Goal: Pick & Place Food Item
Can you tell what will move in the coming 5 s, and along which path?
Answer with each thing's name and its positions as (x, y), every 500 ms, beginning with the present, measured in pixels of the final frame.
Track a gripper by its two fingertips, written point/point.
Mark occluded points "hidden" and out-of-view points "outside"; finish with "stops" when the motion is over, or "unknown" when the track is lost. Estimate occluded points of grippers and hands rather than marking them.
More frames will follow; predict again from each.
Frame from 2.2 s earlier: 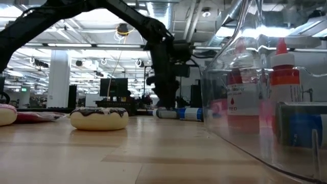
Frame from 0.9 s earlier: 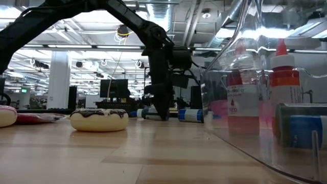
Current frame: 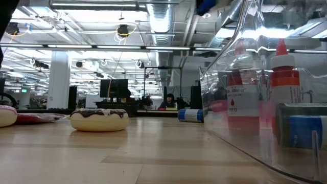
blue food coloring bottle: (213, 2) (302, 13) (304, 67) (305, 121) stops
blue food coloring bottle: (195, 116) (195, 116) (195, 116) (195, 116) (195, 116) (195, 116) (195, 116) (195, 116) (196, 116) (189, 115) (171, 115)
robot's left gripper: outside outside outside outside (197, 48)/(202, 42) (180, 83)/(177, 81) (161, 56)/(158, 45) outside outside outside outside
robot's right gripper: outside outside outside outside outside outside outside (221, 71)/(224, 77) (203, 108)/(208, 111) (204, 125)/(209, 125) (200, 110)/(202, 110)

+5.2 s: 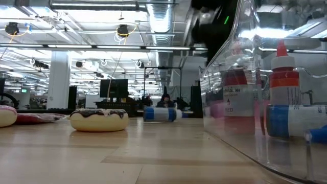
blue food coloring bottle: (163, 114) (160, 116) (159, 116) (159, 116) (159, 116) (159, 116) (159, 115) (162, 75) (188, 34) (228, 9) (273, 42)
robot's right gripper: (206, 77)/(207, 77) (214, 30)/(215, 34) (182, 81)/(182, 86) (171, 108)/(169, 110) (170, 110)/(167, 112) (170, 120)/(167, 121) (168, 120)/(168, 121) (169, 87)/(169, 90) (205, 17)/(205, 25) outside outside

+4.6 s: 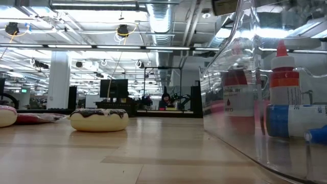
blue food coloring bottle: (236, 4) (282, 51) (282, 77) (283, 113) (284, 122) stops
robot's left gripper: outside outside outside outside outside (76, 20)/outside (89, 83)/(80, 71) (94, 106)/(89, 97) (59, 121)/(52, 111) (56, 123)/(47, 111) (54, 122)/(48, 115)
robot's right gripper: outside outside outside outside (299, 2)/(303, 20) outside outside outside outside outside outside

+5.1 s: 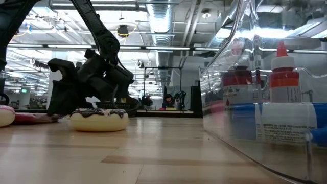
red snack bag: (30, 119) (59, 108) (89, 97) (124, 72) (167, 27) (180, 15) (181, 14) (181, 11) (184, 9) (223, 27) (215, 72)
robot's left gripper: (53, 122)/(49, 117) (56, 121)/(56, 121) (96, 97)/(96, 97) (138, 57)/(138, 57) (163, 10)/(163, 10) (166, 2)/(166, 2) (166, 2)/(166, 2) (166, 0)/(166, 0) outside outside outside
robot's right gripper: outside outside outside outside outside outside outside/(186, 2) outside outside (208, 24)/(208, 24) (200, 71)/(200, 71)

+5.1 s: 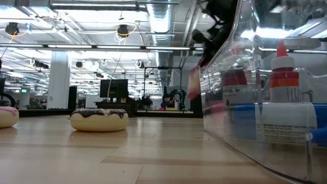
robot's left gripper: outside outside outside outside outside outside outside (47, 27)/(34, 8) (71, 71)/(69, 60) (99, 92)/(101, 86) (100, 106)/(103, 103)
robot's right gripper: (199, 70)/(200, 70) (234, 70)/(234, 70) (252, 79)/(252, 79) (250, 86)/(254, 90) (249, 73)/(255, 78) (231, 43)/(233, 49) (224, 12)/(223, 20) (224, 1)/(224, 10) (225, 4)/(225, 13) stops

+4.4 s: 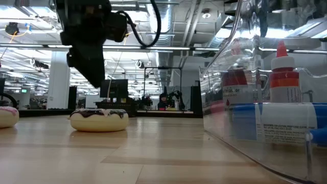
chocolate frosted donut: (99, 120) (99, 120) (99, 120) (99, 120) (99, 120) (99, 120) (99, 120) (99, 120) (100, 118) (119, 99) (120, 93)
robot's left gripper: (99, 87)/(102, 80) (99, 107)/(102, 103) (101, 107)/(104, 105) (100, 106)/(102, 103) (101, 109)/(107, 100) (98, 110)/(103, 103) (98, 118)/(102, 112) (100, 121)/(103, 116) (102, 125)/(105, 123) (119, 103)/(121, 102) (113, 76)/(115, 76)
robot's right gripper: (225, 4)/(225, 13) (225, 4)/(225, 13) (225, 5)/(225, 14) (225, 5)/(226, 14) (226, 2)/(226, 11) (227, 4)/(227, 13) (227, 5)/(227, 14) (227, 5)/(227, 14) (227, 6)/(227, 15) (227, 8)/(228, 17) (226, 14)/(227, 23)

